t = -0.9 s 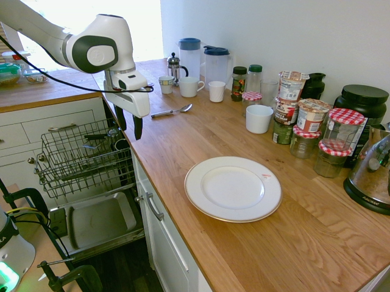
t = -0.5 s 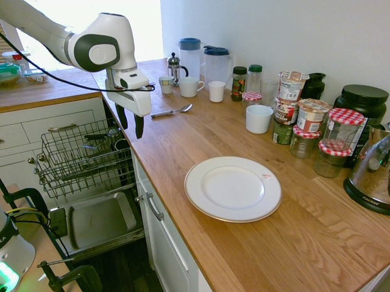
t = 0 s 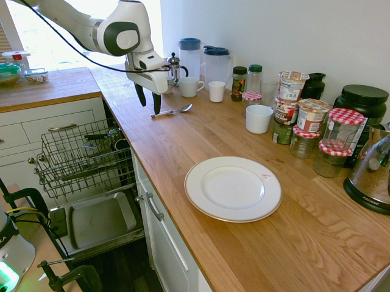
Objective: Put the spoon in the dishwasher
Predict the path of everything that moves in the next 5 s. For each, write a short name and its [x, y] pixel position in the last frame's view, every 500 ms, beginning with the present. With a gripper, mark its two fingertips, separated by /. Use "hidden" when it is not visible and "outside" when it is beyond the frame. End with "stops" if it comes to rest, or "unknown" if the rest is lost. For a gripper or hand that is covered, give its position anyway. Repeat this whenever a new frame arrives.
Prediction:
metal spoon: [172, 111] [172, 111] [172, 111] [172, 111] [172, 111] [173, 111] [173, 103] [148, 91] [105, 104] [91, 112] [77, 123]
gripper: [158, 114]/[145, 107] [168, 108]/[159, 102] [176, 113]/[169, 107] [177, 114]/[171, 108] [178, 115]/[173, 110] [177, 114]/[175, 111] [176, 107]/[176, 107] [154, 91]/[154, 91] [111, 98]/[111, 98] [95, 113]/[95, 113] [83, 119]/[83, 119]

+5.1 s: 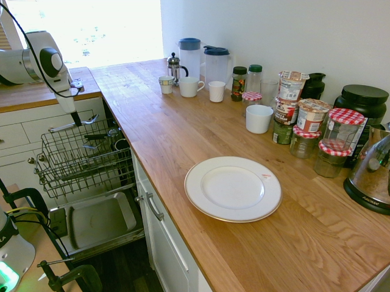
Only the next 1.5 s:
metal spoon: [75, 124] [75, 144] [76, 165] [76, 166]
gripper: [81, 121]/[81, 121] [75, 147]/[75, 147] [78, 164]/[78, 163] [79, 165]/[79, 164]

